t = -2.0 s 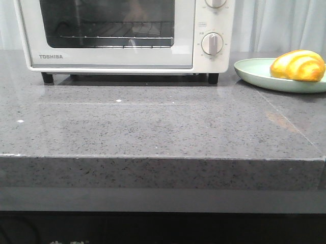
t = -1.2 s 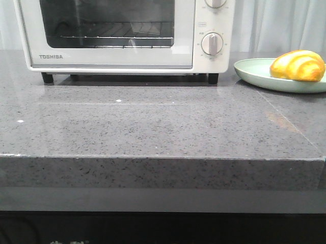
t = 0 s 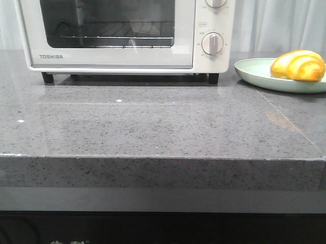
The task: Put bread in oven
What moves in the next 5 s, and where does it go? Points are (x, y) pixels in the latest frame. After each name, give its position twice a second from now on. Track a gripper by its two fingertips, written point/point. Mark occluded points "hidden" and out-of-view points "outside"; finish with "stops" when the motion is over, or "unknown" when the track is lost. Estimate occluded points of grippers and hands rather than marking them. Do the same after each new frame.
toaster oven door: (108, 32) (108, 32) (108, 32) (108, 32) (102, 37) (102, 74) (102, 84) stops
robot's right gripper: outside outside outside outside outside outside outside outside outside (301, 44)/outside (303, 51)/(322, 63)

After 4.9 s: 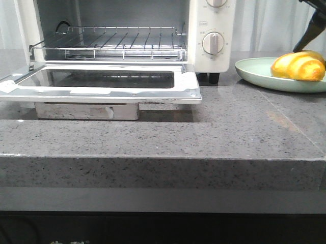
yellow croissant: (298, 66) (299, 56) (292, 12) (230, 15) (168, 18) (118, 22) (122, 30) stops
robot's right gripper: (301, 49)/(324, 64) (302, 51)/(317, 61) outside outside/(227, 10) outside/(137, 7) outside/(143, 14) outside/(151, 15) outside/(147, 11) outside outside outside

